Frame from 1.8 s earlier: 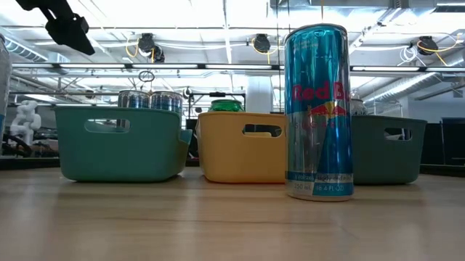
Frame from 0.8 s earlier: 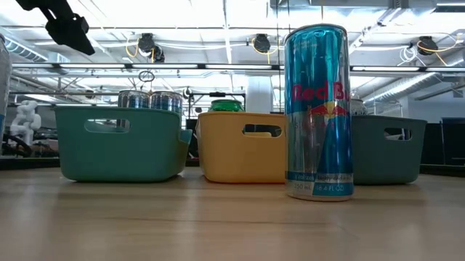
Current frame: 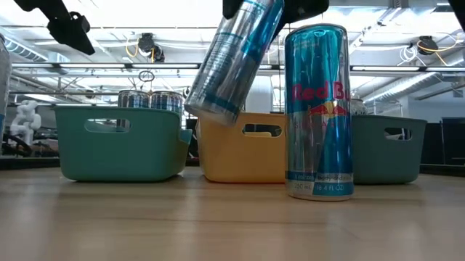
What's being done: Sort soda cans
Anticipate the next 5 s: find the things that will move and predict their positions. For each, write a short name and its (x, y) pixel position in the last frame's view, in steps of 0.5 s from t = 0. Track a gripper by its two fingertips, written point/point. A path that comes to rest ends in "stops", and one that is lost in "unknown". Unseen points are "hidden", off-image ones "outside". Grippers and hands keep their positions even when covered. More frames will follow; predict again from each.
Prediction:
silver and blue Red Bull can: (236, 54) (252, 31) (259, 17) (291, 3) hidden (454, 49) (427, 95) (403, 113) stops
yellow plastic bin: (251, 147) (250, 136) (248, 148) stops
robot's left gripper: (94, 53)/(69, 21) (94, 53)/(69, 21) (94, 53)/(69, 21) (94, 53)/(69, 21) (94, 53)/(69, 21) (94, 53)/(70, 21) (94, 53)/(70, 20) (94, 53)/(70, 20) (95, 52)/(71, 18) (89, 57)/(83, 19) (104, 48)/(109, 13)
robot's right gripper: (234, 21)/(263, 45) (251, 2)/(278, 23) outside/(289, 7) outside outside outside (406, 53)/(457, 55) (383, 60)/(437, 63) outside outside outside

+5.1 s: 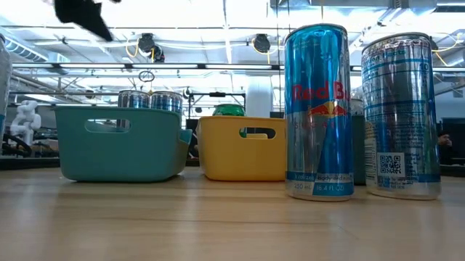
robot's left gripper: (113, 40)/(119, 3) (149, 23)/outside (155, 39)/outside (154, 32)/outside (155, 32)/outside (154, 30)/outside (145, 39)/outside (145, 39)/outside (145, 39)/outside (148, 38)/outside (150, 37)/outside

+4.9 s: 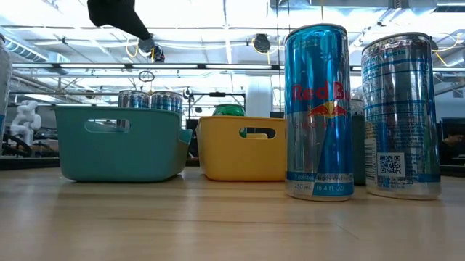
green soda can: hidden hidden hidden hidden (350, 10) (257, 28) (256, 74) (255, 121) (251, 135) stops
robot's left gripper: (149, 38)/outside (156, 32)/outside (156, 32)/outside (164, 33)/outside (155, 26)/(150, 5) (131, 33)/(123, 18) (126, 36)/(117, 23) (122, 40)/(111, 28) (123, 39)/(111, 28) (122, 39)/(112, 27) (120, 40)/(114, 26)
robot's right gripper: outside outside outside outside outside (252, 8)/(279, 31) (235, 77)/(265, 86) (245, 113)/(271, 115) (240, 130)/(269, 130) (241, 108)/(270, 112) (253, 19)/(278, 35)

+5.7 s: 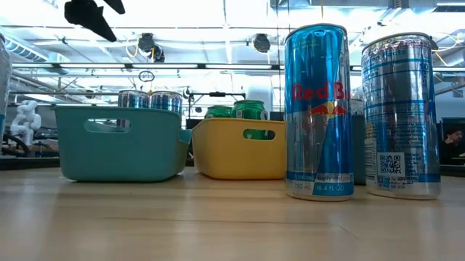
white and blue Spindrift can: (1, 109) (1, 109) (1, 109) (1, 109) (1, 109) (1, 109) (1, 109) (1, 109) (7, 106) (46, 99) (153, 91)
robot's left gripper: (116, 41)/(124, 14) (109, 40)/(122, 7) (60, 36)/(87, 9) (8, 8)/outside outside outside outside outside outside (25, 90)/(39, 59) (135, 80)/(171, 47)

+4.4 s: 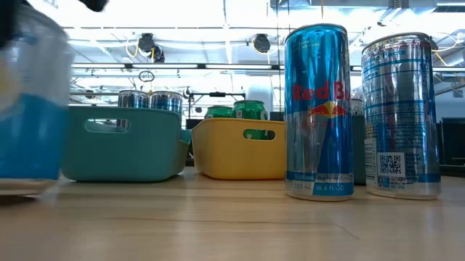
white and blue Spindrift can: (22, 102) (142, 89) (198, 99) (219, 105) (219, 107) (224, 107) (217, 119) stops
robot's left gripper: outside (113, 79)/(147, 48) (181, 76)/(218, 54) (186, 88)/(229, 65) (186, 91)/(230, 69) (192, 91)/(236, 71) (185, 90)/(232, 66) (147, 25)/outside (7, 0)/outside outside outside

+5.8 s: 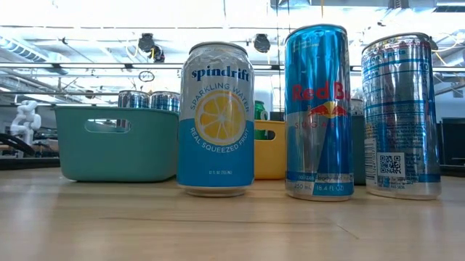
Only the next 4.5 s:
white and blue Spindrift can: hidden hidden hidden (38, 42) (85, 38) (164, 32) (226, 40) (222, 102) (200, 107) (208, 108)
robot's left gripper: outside outside outside outside (76, 32)/outside (133, 3)/outside (170, 26)/outside (179, 82)/(241, 46) (165, 86)/(224, 60) (174, 88)/(234, 63)

